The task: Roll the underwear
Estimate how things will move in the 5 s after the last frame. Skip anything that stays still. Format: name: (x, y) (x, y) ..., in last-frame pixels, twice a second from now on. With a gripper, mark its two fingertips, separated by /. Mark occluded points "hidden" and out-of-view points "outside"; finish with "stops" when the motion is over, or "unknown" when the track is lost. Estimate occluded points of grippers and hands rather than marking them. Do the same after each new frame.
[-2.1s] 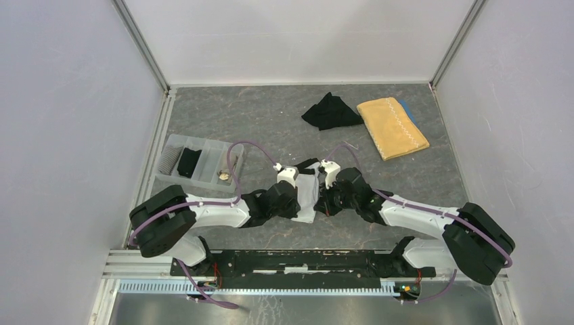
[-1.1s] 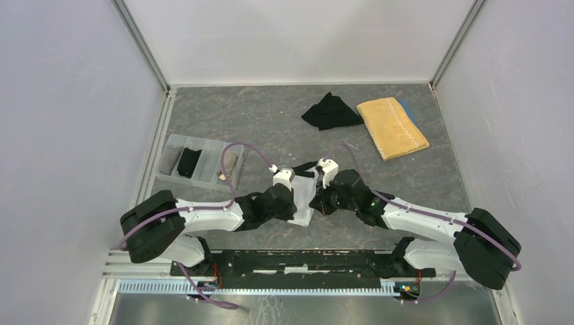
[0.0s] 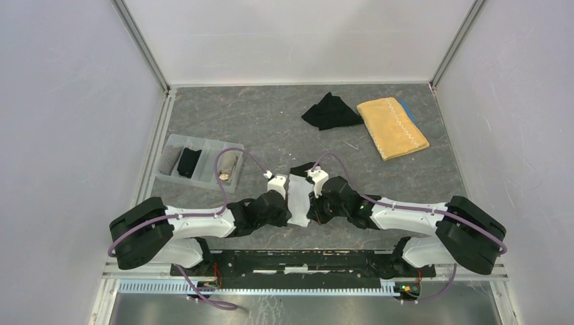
robot's left gripper: (291, 215)/(291, 215) (289, 210)/(289, 210) (276, 207)/(289, 206) (281, 214)/(295, 211) (287, 217)/(293, 215) (293, 217)/(293, 217) (293, 218)/(293, 218) (292, 218)/(292, 218) (292, 219)/(292, 219) (291, 219)/(291, 219) (274, 217)/(285, 215)
robot's right gripper: (307, 216)/(307, 216) (310, 208)/(310, 208) (318, 179)/(332, 166) (319, 183)/(333, 167) (327, 185)/(341, 170) (322, 195)/(330, 179) (318, 233)/(311, 219) (318, 231)/(308, 219) (311, 229)/(304, 222) (310, 222)/(309, 221) (309, 224)/(309, 224)

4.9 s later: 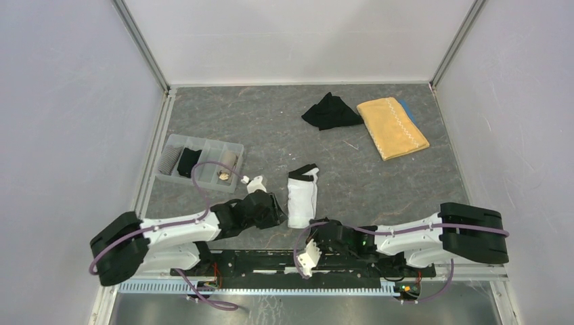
white underwear with black waistband: (302, 196) (303, 206) (302, 207) (302, 207) (304, 206) (306, 203) (308, 200) stops
robot's left gripper: (278, 219)/(287, 217) (277, 205)/(280, 204) (297, 210)/(297, 210) (297, 211)/(297, 211) (293, 201)/(293, 201) (295, 203)/(296, 203) (305, 217)/(305, 217) (307, 213)/(307, 213) (301, 213)/(301, 213) stops
robot's right gripper: (309, 223)/(309, 223) (309, 234)/(309, 234) (307, 231)/(307, 231) (307, 231)/(307, 231) (310, 229)/(310, 229) (315, 221)/(315, 221) (316, 219)/(316, 219) (317, 219)/(317, 219) (318, 219)/(320, 218) (318, 205)/(320, 203) (314, 213)/(316, 212)

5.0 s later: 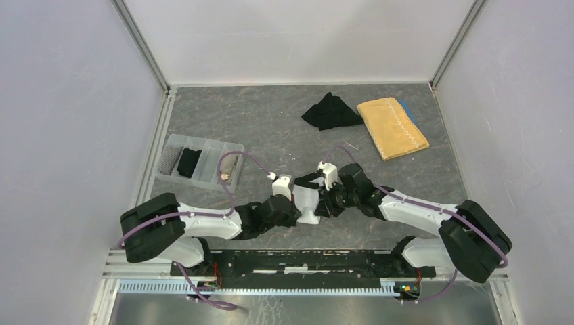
white underwear with black waistband: (307, 198) (305, 198) (305, 199) (305, 199) (305, 199) (304, 198) (302, 198) (298, 205) (295, 211) (297, 215) (301, 213)
robot's left gripper: (300, 213)/(300, 213) (297, 215)/(297, 215) (296, 215)/(296, 215) (295, 216)/(295, 216) (295, 216)/(295, 216) (295, 216)/(295, 216) (293, 216)/(293, 216) (278, 207)/(278, 207) (277, 208)/(277, 208) (281, 210)/(281, 210) (291, 212)/(291, 212)
robot's right gripper: (315, 213)/(316, 211) (317, 200)/(322, 193) (306, 192)/(312, 177) (311, 232)/(307, 216) (310, 234)/(303, 221) (311, 223)/(307, 214) (308, 218)/(308, 218) (304, 226)/(304, 226) (299, 231)/(299, 231) (303, 231)/(303, 231) (308, 223)/(308, 223)

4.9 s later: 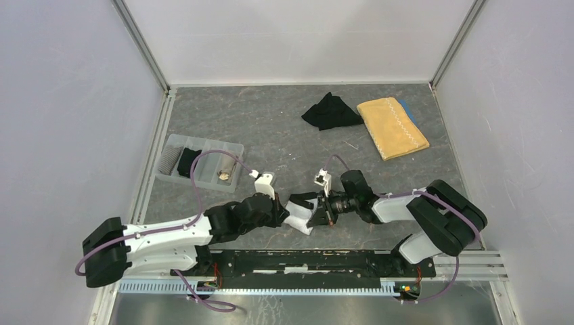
white underwear with black waistband: (300, 213) (303, 211) (303, 211) (300, 211) (295, 211) (293, 212) (291, 212) (291, 212) (291, 212) (286, 222) (276, 234)
robot's left gripper: (289, 212)/(289, 212) (300, 213)/(300, 213) (299, 212)/(299, 212) (293, 213)/(293, 213) (292, 213)/(292, 213) (291, 214)/(291, 214) (290, 214)/(290, 214) (290, 214)/(290, 214) (289, 214)/(289, 214) (283, 211)/(283, 211) (267, 215)/(267, 215)
robot's right gripper: (308, 223)/(308, 223) (308, 220)/(308, 220) (309, 220)/(309, 220) (309, 217)/(311, 214) (306, 207)/(309, 201) (304, 201)/(306, 188) (304, 236)/(299, 224) (304, 229)/(299, 219) (301, 221)/(301, 221) (298, 232)/(298, 232) (288, 242)/(288, 242)

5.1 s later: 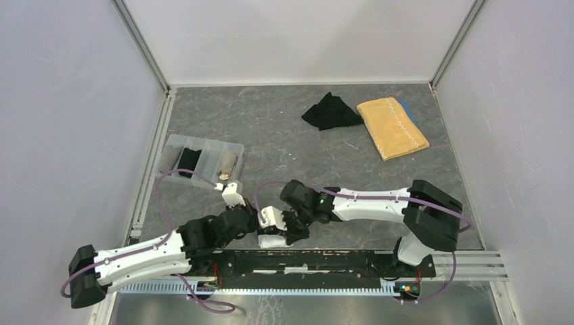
white underwear with black waistband: (274, 238) (274, 235) (276, 229) (276, 225) stops
robot's right gripper: (287, 242)/(287, 242) (286, 236)/(286, 236) (284, 223)/(284, 223) (284, 222)/(284, 222) (284, 219)/(287, 215) (304, 176)/(321, 160) (303, 183)/(317, 169) (282, 218)/(289, 203) (276, 219)/(280, 206) (277, 225)/(278, 216) (281, 222)/(281, 222)

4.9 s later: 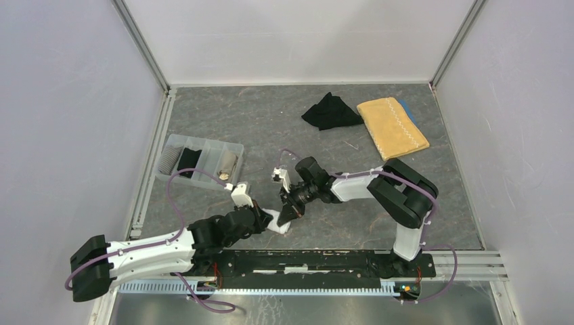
white underwear with black waistband: (277, 222) (292, 211) (306, 196) (316, 193) (334, 184) (319, 176) (277, 162) (269, 167) stops
clear divided organizer tray: (200, 162) (200, 162) (200, 162) (207, 163) (241, 166) (259, 167) stops
rolled gray garment: (169, 160) (169, 160) (169, 160) (169, 160) hidden (235, 178) stops
rolled black garment: (188, 162) (188, 162) (188, 162) (195, 163) (229, 168) (248, 172) (253, 172) stops
rolled beige garment: (228, 165) hidden hidden hidden hidden (291, 160) hidden hidden hidden hidden hidden
robot's left gripper: (271, 216)/(271, 216) (249, 179)/(265, 172) (224, 179)/(242, 172) (235, 180)/(252, 176) (291, 167)/(307, 165) (279, 148)/(298, 144) (217, 174)/(238, 165) (208, 176)/(229, 166) stops
robot's right gripper: (279, 222)/(279, 222) (301, 207)/(301, 207) (313, 202)/(313, 201) (319, 197)/(320, 196) (344, 192)/(344, 191) (332, 186)/(333, 186) (280, 165)/(280, 164) (274, 170)/(275, 169) (271, 170)/(274, 169) (267, 169)/(278, 165) (274, 166)/(278, 165)

